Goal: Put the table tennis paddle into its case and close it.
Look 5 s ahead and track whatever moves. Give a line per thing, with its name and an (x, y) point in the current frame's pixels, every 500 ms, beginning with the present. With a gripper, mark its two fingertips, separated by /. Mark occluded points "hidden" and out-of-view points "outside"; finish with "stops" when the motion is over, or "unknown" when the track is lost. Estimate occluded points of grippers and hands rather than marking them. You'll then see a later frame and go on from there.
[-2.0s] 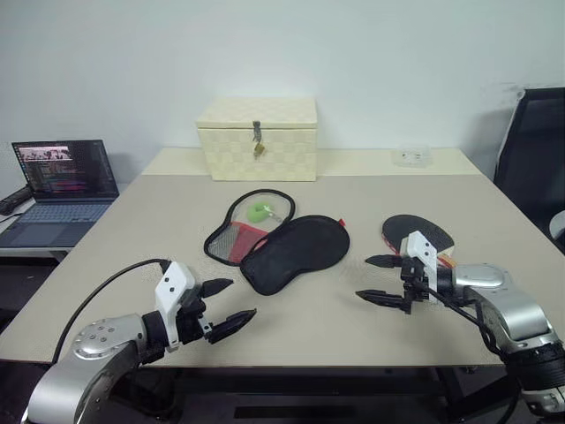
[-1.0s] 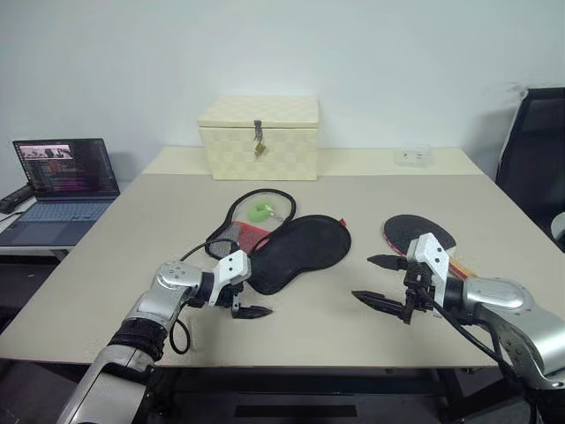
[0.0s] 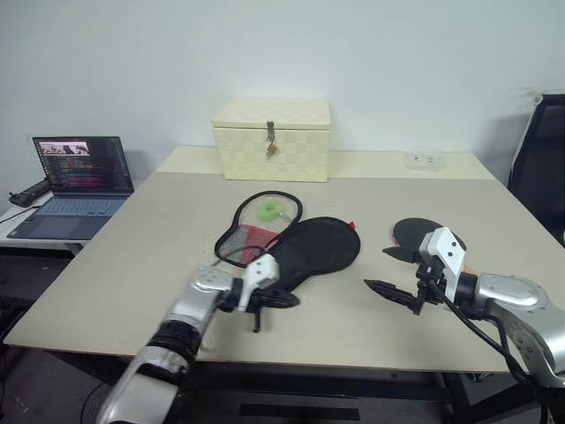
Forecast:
black and red paddle case: (286, 243) (278, 243) (276, 243) (279, 243) (272, 243) (277, 245) (298, 245) (306, 238) (309, 239) (306, 239) (302, 239)
table tennis paddle: (437, 249) (428, 246) (426, 246) (429, 246) (421, 245) (422, 245) (426, 245) (423, 243) (427, 245) (425, 244) (420, 243)
green zipper pull ring: (270, 211) (261, 213) (260, 213) (262, 212) (255, 212) (257, 213) (266, 215) (268, 216) (272, 216) (269, 216) (266, 217)
left gripper: (291, 291)/(300, 301) (310, 286)/(316, 299) (244, 257)/(254, 281) (214, 258)/(229, 282) (216, 256)/(230, 280) (222, 255)/(235, 280) (235, 256)/(247, 282) (245, 256)/(257, 281) (254, 248)/(265, 275) (272, 235)/(282, 261) (270, 238)/(281, 265)
right gripper: (382, 251)/(363, 280) (386, 252)/(368, 281) (365, 272)/(345, 294) (302, 270)/(285, 294) (274, 273)/(264, 284) (282, 282)/(279, 287) (330, 275)/(327, 280) (363, 249)/(358, 256) (385, 229)/(370, 249) (453, 242)/(435, 264) (443, 253)/(431, 262)

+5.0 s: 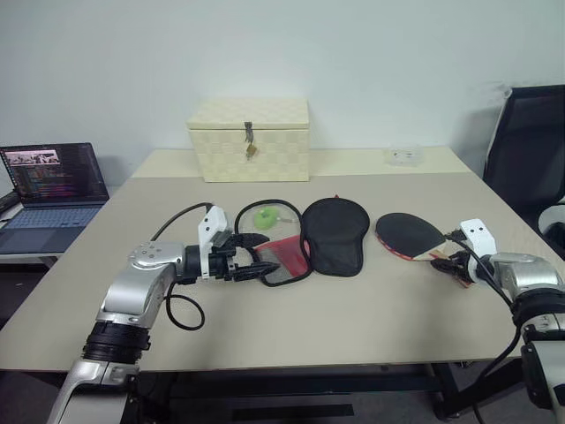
black and red paddle case: (302, 239) (306, 239) (312, 239) (308, 239) (308, 239) (311, 239) (313, 239) (322, 238) (335, 235) (343, 234) (341, 232)
table tennis paddle: (420, 243) (434, 227) (341, 225) (343, 223) (343, 228) (345, 229) (348, 230) (346, 230) stops
left gripper: (270, 238)/(281, 265) (265, 241)/(276, 267) (263, 238)/(274, 264) (260, 239)/(272, 265) (258, 240)/(269, 265) (251, 245)/(257, 259) (245, 250)/(245, 253) (277, 236)/(278, 239) (311, 218)/(312, 221) (316, 216)/(317, 218) (265, 230)/(266, 233)
right gripper: (443, 253)/(431, 262) (448, 245)/(441, 249) (352, 248)/(345, 253) (351, 241)/(344, 246) (350, 243)/(343, 247) (351, 235)/(338, 250) (351, 228)/(334, 254) (362, 226)/(341, 249) (376, 224)/(353, 243) (380, 223)/(354, 236) (370, 234)/(354, 241)

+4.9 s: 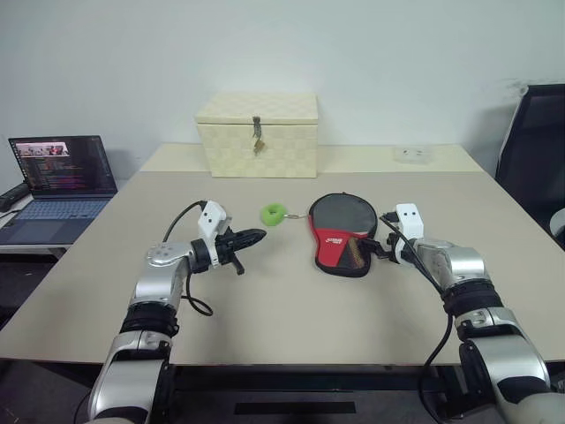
black and red paddle case: (343, 232) (334, 232) (327, 231) (304, 257) (294, 307) (290, 304) (290, 306) (289, 308) (295, 307) stops
table tennis paddle: (345, 228) (335, 228) (328, 229) (305, 252) (296, 298) (292, 295) (292, 297) (291, 299) (298, 299) stops
green zipper pull ring: (274, 214) (266, 216) (260, 217) (257, 219) (255, 248) (253, 247) (253, 247) (253, 247) (261, 246) stops
left gripper: (266, 231)/(267, 234) (262, 225)/(262, 228) (264, 233)/(264, 236) (260, 279)/(260, 282) (266, 310)/(266, 313) (266, 307)/(266, 309) (264, 302)/(264, 305) (258, 298)/(258, 300) (244, 268)/(245, 270) (247, 249)/(262, 258) (254, 242)/(271, 252)
right gripper: (373, 231)/(357, 241) (355, 242)/(344, 238) (341, 246)/(337, 242) (316, 272)/(313, 269) (310, 321)/(307, 317) (305, 317)/(303, 314) (306, 318)/(304, 314) (334, 265)/(314, 292) (285, 277)/(268, 301) (286, 277)/(270, 299) (292, 275)/(276, 296)

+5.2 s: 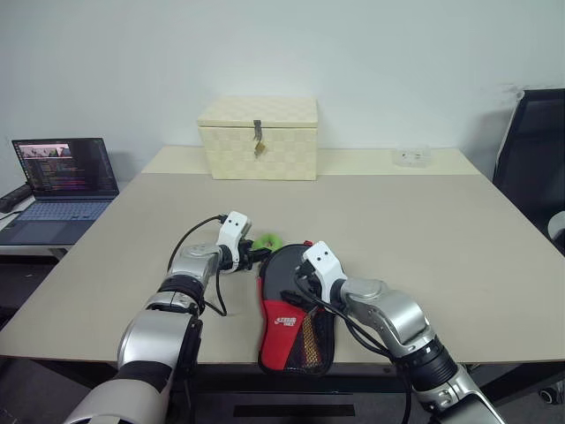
green zipper pull ring: (267, 244) (281, 232) (298, 219) hidden (370, 259) (362, 279) hidden (358, 280) (357, 280) (354, 276) (352, 269)
left gripper: (258, 242)/(272, 252) (278, 234)/(282, 238) (313, 222)/(316, 226) (348, 234)/(352, 238) (366, 253)/(373, 261) (344, 241)/(368, 260) (272, 206)/(293, 222) (250, 241)/(267, 260) (252, 244)/(267, 268) (253, 243)/(268, 268) (258, 246)/(273, 271)
right gripper: (295, 274)/(281, 294) (300, 278)/(286, 300) (299, 289)/(286, 312) (296, 296)/(283, 319) (296, 296)/(282, 319) (297, 286)/(282, 310) (307, 247)/(287, 268) (318, 233)/(301, 249) (319, 245)/(308, 254) (315, 245)/(311, 253) (313, 239)/(310, 248)

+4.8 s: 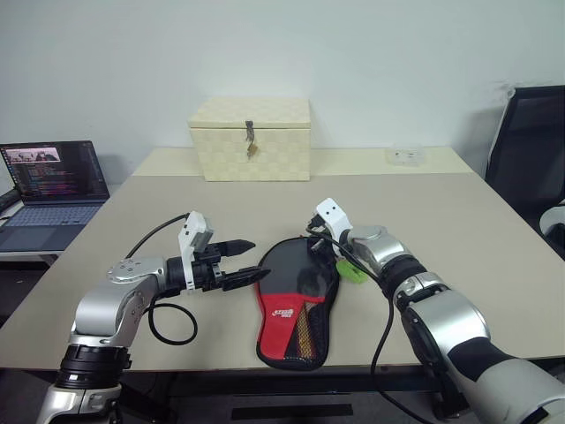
black and red paddle case: (296, 301) (294, 301) (300, 301) (299, 301) (298, 300) (299, 300) (304, 300) stops
table tennis paddle: (299, 292) (298, 292) (304, 292) (302, 292) (301, 292) (303, 292) (308, 292) stops
green zipper pull ring: (352, 269) (351, 269) (358, 270) (356, 270) (354, 269) (354, 266) (371, 294) (356, 352) (341, 410) (333, 406) (332, 400)
left gripper: (256, 245)/(271, 270) (261, 247)/(275, 273) (284, 240)/(296, 267) (298, 259)/(307, 288) (309, 274)/(316, 305) (311, 274)/(318, 305) (317, 275)/(323, 306) (325, 275)/(332, 305) (334, 276)/(341, 305) (301, 270)/(311, 298) (261, 262)/(275, 290)
right gripper: (315, 241)/(312, 248) (311, 237)/(306, 246) (319, 184)/(298, 197) (340, 228)/(323, 247) (358, 265)/(345, 285) (360, 268)/(357, 274) (379, 298)/(373, 305) (366, 352)/(361, 359) (353, 407)/(349, 413) (357, 359)/(351, 368) (370, 296)/(363, 309)

